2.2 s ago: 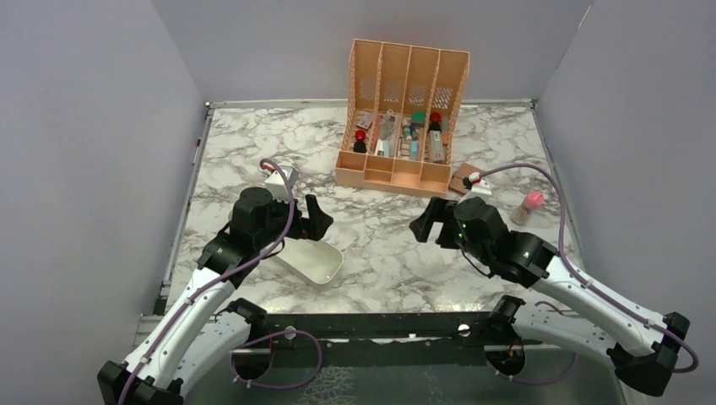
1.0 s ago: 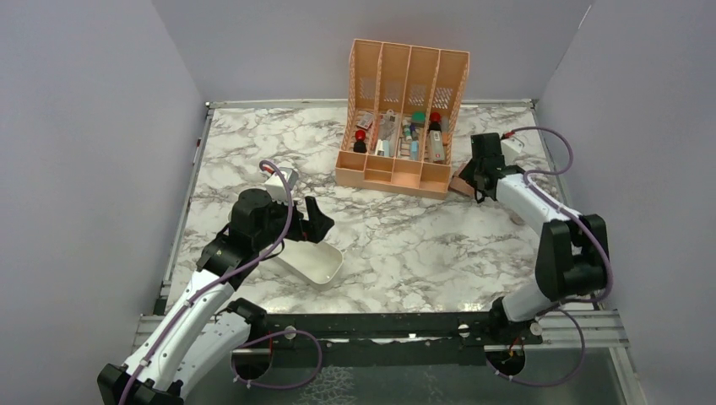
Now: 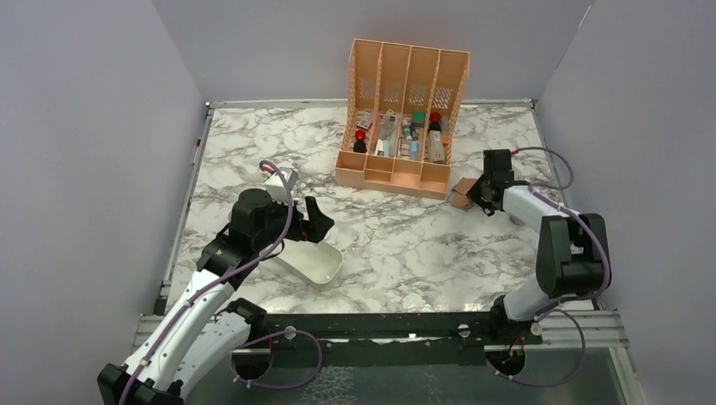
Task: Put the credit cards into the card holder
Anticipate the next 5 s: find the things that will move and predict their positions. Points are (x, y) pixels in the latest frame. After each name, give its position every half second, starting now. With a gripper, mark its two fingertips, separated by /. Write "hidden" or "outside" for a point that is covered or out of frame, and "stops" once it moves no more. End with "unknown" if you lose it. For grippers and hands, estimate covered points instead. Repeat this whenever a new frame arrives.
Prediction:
brown card holder with blue sleeves: (463, 194) (442, 224) (425, 238) (415, 247) (414, 248) (411, 248) (412, 244) (415, 248) (416, 252) (425, 250) (417, 248)
robot's left gripper: (306, 215)/(332, 220) (318, 220)/(336, 222) (356, 229)/(364, 230) (378, 240)/(385, 242) (388, 240)/(394, 241) (399, 244)/(404, 245) (406, 245)/(414, 246) (408, 251)/(408, 251) (401, 245)/(401, 245) (411, 239)/(411, 239) (398, 242)/(398, 242)
robot's right gripper: (470, 197)/(473, 199) (449, 228)/(451, 229) (421, 248)/(429, 250) (420, 244)/(432, 246) (421, 239)/(430, 241) (418, 244)/(418, 244) (419, 238)/(419, 238) (420, 243)/(420, 243) (423, 243)/(434, 248) (421, 234)/(437, 238) (422, 237)/(435, 240)

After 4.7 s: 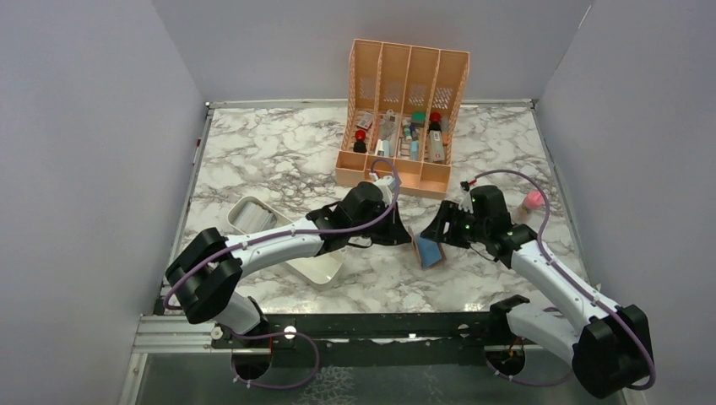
brown card holder with blue sleeves: (427, 249) (412, 247) stops
robot's left gripper: (411, 239)/(411, 239) (396, 243)/(396, 243) (395, 240)/(395, 240) (399, 238)/(399, 238) (391, 240)/(391, 240) (382, 245)/(382, 245) (380, 245)/(381, 245) (391, 239)/(395, 239) (395, 230)/(400, 231) (397, 244)/(397, 244) (401, 242)/(401, 242)
robot's right gripper: (422, 234)/(438, 238) (421, 242)/(435, 245) (426, 242)/(437, 245) (416, 234)/(426, 237) (415, 241)/(425, 245) (418, 237)/(428, 240) (417, 244)/(426, 247) stops

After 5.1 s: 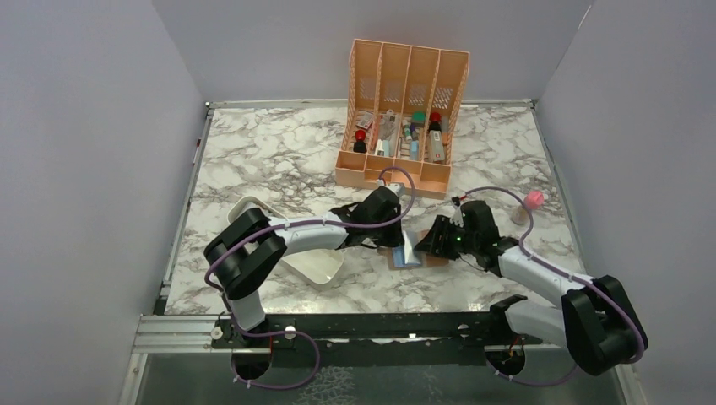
robot's left gripper: (403, 243)/(403, 243) (414, 241)/(414, 241) (412, 234)/(412, 234) (394, 234)/(394, 234) (377, 247)/(378, 247) stops
robot's right gripper: (416, 248)/(426, 251) (416, 246)/(431, 250) (408, 246)/(428, 248) (406, 250)/(426, 251) (398, 250)/(421, 249) (398, 251)/(419, 250) (398, 250)/(418, 249) (398, 249)/(420, 249) (398, 250)/(420, 249) (402, 250)/(419, 250) (405, 247)/(425, 247)

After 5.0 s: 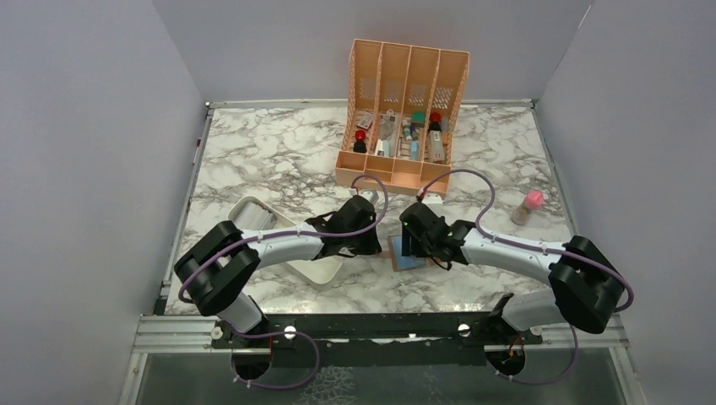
robot's left gripper: (380, 249)/(380, 249) (380, 248)/(380, 248) (379, 249)/(379, 249) (377, 248)/(377, 248) (369, 244)/(369, 244) (372, 228)/(377, 228) (330, 215)/(338, 215) (290, 210)/(295, 213) (267, 210)/(279, 216) (257, 220)/(269, 228) (253, 217)/(270, 229)
robot's right gripper: (405, 247)/(425, 247) (414, 246)/(437, 246) (420, 241)/(443, 241) (427, 242)/(444, 243) (431, 244)/(438, 244) (426, 247)/(432, 247) (422, 245)/(428, 246) (418, 244)/(425, 244) stops

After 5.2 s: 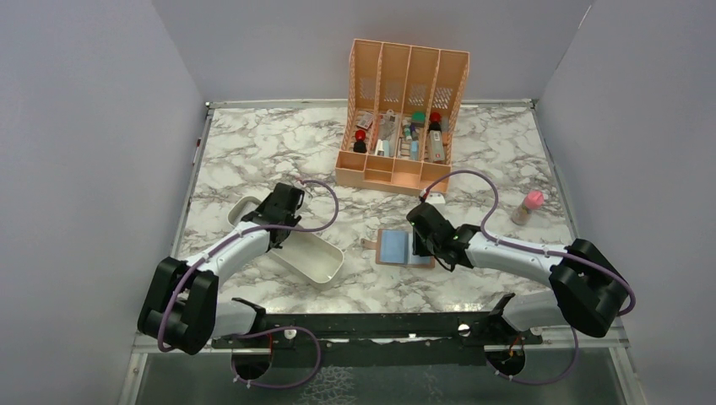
grey credit card: hidden hidden hidden hidden hidden (335, 196) (376, 228) (392, 240) (399, 245) stops
white oblong tray: (286, 239) (284, 237) (281, 233) (277, 229) stops
robot's left gripper: (255, 220)/(269, 231) (256, 218)/(262, 223) (259, 217)/(259, 217) (266, 204)/(266, 204) (285, 173)/(285, 173) (331, 190)/(331, 190) (377, 227)/(377, 227) (396, 237)/(396, 237) (398, 242)/(398, 242) stops

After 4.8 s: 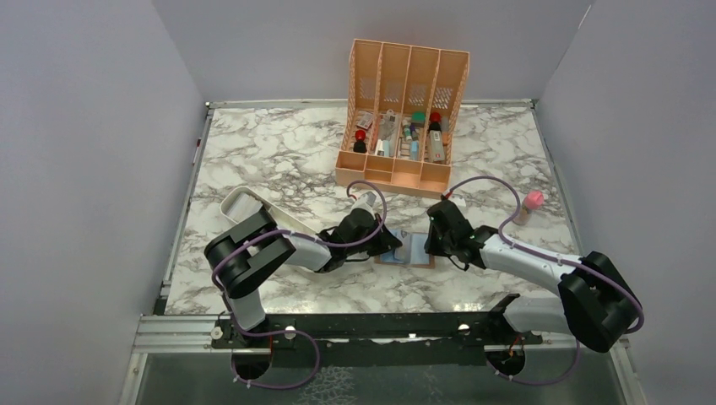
grey credit card: (402, 246) (405, 247) (406, 247) (406, 248) (404, 248) (406, 248) (406, 248) (411, 248) stops
robot's left gripper: (400, 242)/(400, 242) (404, 243)/(404, 243) (404, 244)/(404, 244) (405, 246)/(409, 245) (397, 243)/(406, 242) (399, 244)/(408, 243) (397, 242)/(406, 242) (403, 243)/(408, 243) (409, 247)/(415, 247) (408, 245)/(414, 246) (400, 232)/(407, 232)
robot's right gripper: (426, 246)/(431, 247) (425, 246)/(430, 247) (425, 246)/(430, 247) (425, 246)/(431, 247) (425, 245)/(430, 246) (424, 246)/(430, 247) (426, 244)/(431, 245) (425, 245)/(430, 246) (424, 245)/(430, 246) (420, 248)/(426, 249) (414, 236)/(422, 238)

